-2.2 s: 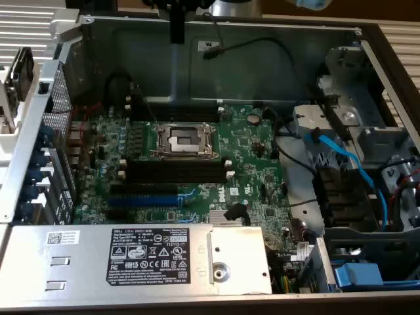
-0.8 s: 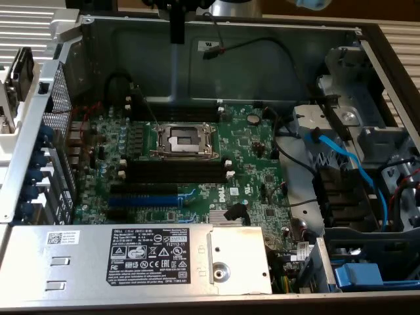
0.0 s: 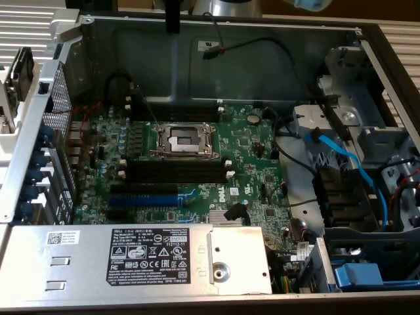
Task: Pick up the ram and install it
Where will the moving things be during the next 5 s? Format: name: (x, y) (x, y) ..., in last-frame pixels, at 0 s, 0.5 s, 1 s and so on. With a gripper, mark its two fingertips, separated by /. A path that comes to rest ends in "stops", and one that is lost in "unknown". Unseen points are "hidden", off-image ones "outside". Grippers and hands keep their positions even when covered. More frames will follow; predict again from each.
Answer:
gripper: (171, 28)/(170, 28) (156, 25)/(156, 25) (137, 23)/(137, 23) (118, 23)/(118, 23) (89, 22)/(89, 22) (67, 21)/(67, 21) (45, 21)/(45, 21) (23, 20)/(23, 20) (0, 19)/(0, 19) outside outside

